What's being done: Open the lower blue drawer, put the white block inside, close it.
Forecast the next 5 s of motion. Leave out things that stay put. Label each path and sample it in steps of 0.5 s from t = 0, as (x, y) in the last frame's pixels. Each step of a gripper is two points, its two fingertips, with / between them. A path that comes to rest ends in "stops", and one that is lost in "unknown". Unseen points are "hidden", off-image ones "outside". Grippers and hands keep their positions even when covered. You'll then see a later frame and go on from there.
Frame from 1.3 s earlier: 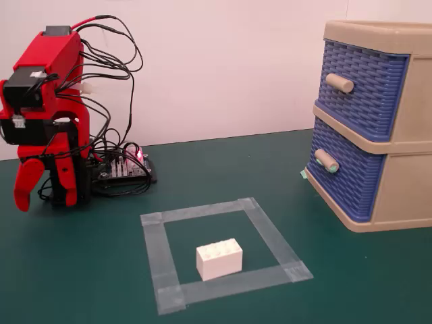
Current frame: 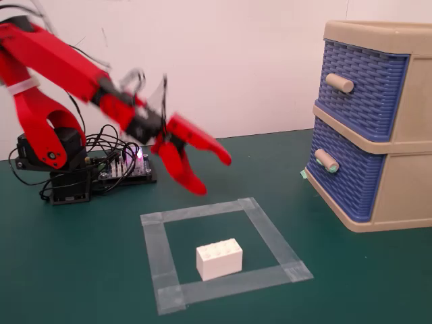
white block: (219, 259) (219, 259) (219, 259) (219, 259) (219, 259) (219, 259) (220, 262) (222, 264) (223, 267) (269, 197) (327, 108)
blue drawer with green-marked handle: (350, 168) (350, 168) (350, 168) (348, 168) (330, 169) (326, 169) stops
red robot gripper: (204, 193)/(229, 163) (278, 189)/(293, 154) (325, 183)/(333, 151) (328, 175)/(335, 156) (278, 167)/(283, 158) (207, 145)/(234, 121) (196, 173)/(223, 158) (201, 213)/(220, 217) (207, 254)/(217, 276) (256, 199)/(270, 207) (317, 120)/(337, 107)

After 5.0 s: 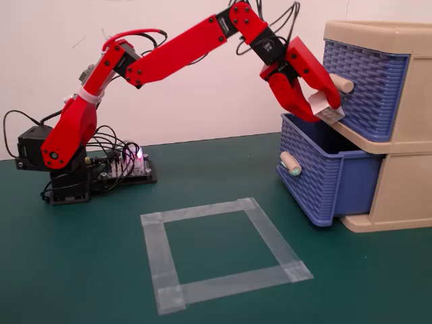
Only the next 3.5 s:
blue drawer with green-marked handle: (326, 169) (326, 169) (326, 169) (338, 169) (346, 169) stops
red robot gripper: (317, 120)/(337, 107) (262, 125)/(293, 113) (207, 129)/(249, 119) (273, 162)/(307, 143) (275, 186)/(307, 164) (181, 196)/(219, 180) (87, 207)/(131, 196) (31, 213)/(78, 205)

